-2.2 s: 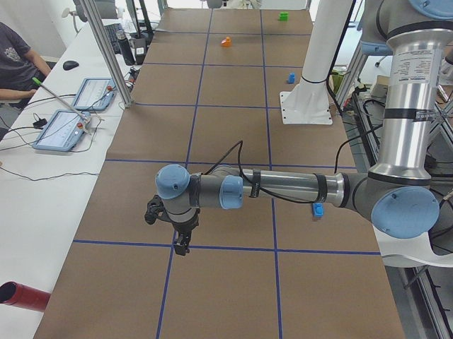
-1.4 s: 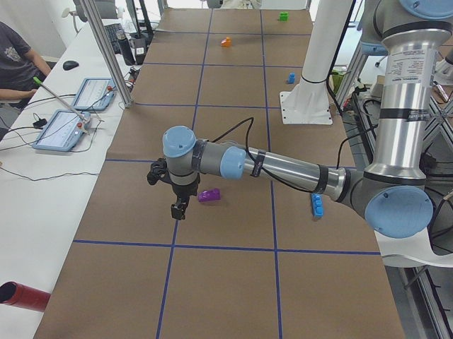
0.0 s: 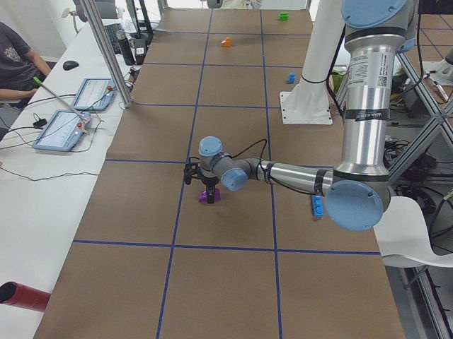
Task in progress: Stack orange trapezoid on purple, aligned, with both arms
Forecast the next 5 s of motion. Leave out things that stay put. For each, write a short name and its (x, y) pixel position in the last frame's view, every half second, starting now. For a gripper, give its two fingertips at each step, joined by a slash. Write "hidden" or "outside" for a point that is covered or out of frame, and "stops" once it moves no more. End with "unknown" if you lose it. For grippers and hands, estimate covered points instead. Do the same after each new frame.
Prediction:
purple trapezoid block: (209, 196) (209, 193) (207, 167) (206, 138) (207, 108) (206, 96) (205, 99) (206, 102) stops
robot's left gripper: (210, 202)/(210, 186) (212, 197)/(212, 190) (212, 173)/(214, 167) (205, 128)/(208, 124) (208, 99)/(212, 96) (204, 99)/(208, 96) (205, 101)/(208, 98) (206, 104)/(210, 102) (204, 102)/(213, 96) (196, 97)/(207, 90) (192, 90)/(203, 82)
robot's right gripper: (219, 5)/(219, 0) (219, 5)/(219, 0) (218, 5)/(219, 0) (219, 5)/(220, 1) (219, 6)/(221, 2) (220, 8)/(221, 4) (223, 12)/(225, 8) (225, 18)/(227, 14) (226, 22)/(228, 17) (227, 28)/(228, 23) (225, 36)/(226, 30)

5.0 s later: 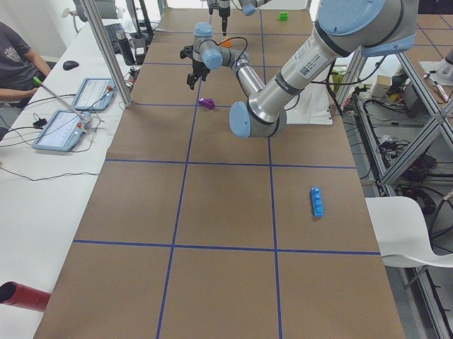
orange trapezoid block: (226, 42) (226, 42) (226, 42) (226, 42) (226, 42) (223, 43) (214, 48) (205, 52) (203, 64) (204, 77) (206, 89)
robot's left gripper: (192, 90)/(203, 82) (193, 90)/(204, 82) (193, 91)/(204, 83) (193, 91)/(204, 83) (193, 91)/(204, 83) (194, 93)/(205, 85) (191, 102)/(202, 94) (179, 129)/(192, 120) (171, 166)/(186, 154) (168, 190)/(184, 176) (168, 195)/(185, 181)
robot's right gripper: (225, 37)/(226, 30) (225, 42)/(225, 35) (226, 44)/(226, 37) (227, 46)/(228, 40) (228, 47)/(228, 41) (226, 46)/(227, 43) (214, 38)/(215, 36) (203, 52)/(205, 50) (208, 72)/(210, 69) (207, 88)/(210, 85) (206, 93)/(210, 90)

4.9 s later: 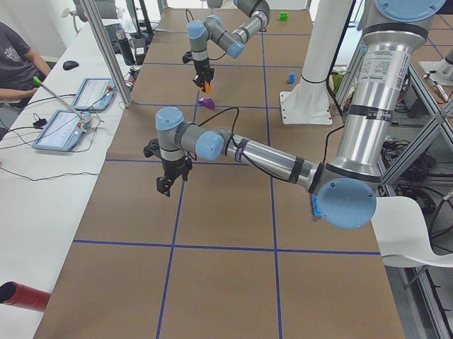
orange trapezoid block: (205, 88) (208, 93) (209, 94) (208, 95) stops
robot's left gripper: (168, 195)/(185, 181) (169, 196)/(185, 182) (169, 197)/(185, 183) (169, 197)/(185, 183) (169, 197)/(185, 183) (169, 197)/(185, 182) (168, 196)/(184, 182) (168, 196)/(184, 182) (166, 200)/(182, 185) (162, 224)/(179, 205) (178, 249)/(193, 227)
robot's right gripper: (205, 93)/(209, 90) (209, 98)/(213, 95) (209, 99)/(213, 96) (208, 99)/(213, 96) (208, 102)/(212, 99) (209, 102)/(213, 99) (208, 103)/(213, 99) (200, 98)/(211, 91) (187, 69)/(198, 65) (187, 32)/(192, 28) (207, 17)/(208, 11)

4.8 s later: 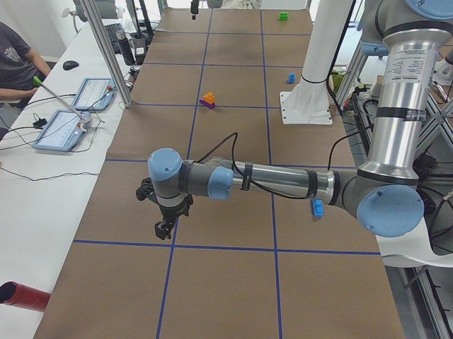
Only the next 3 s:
robot's left gripper: (169, 237)/(186, 216) (182, 253)/(197, 231) (185, 257)/(198, 235) (186, 259)/(199, 236) (182, 255)/(194, 231) stops
robot's right gripper: (195, 21)/(198, 16) (216, 15)/(215, 9) (222, 9)/(222, 3) (226, 8)/(226, 2) stops

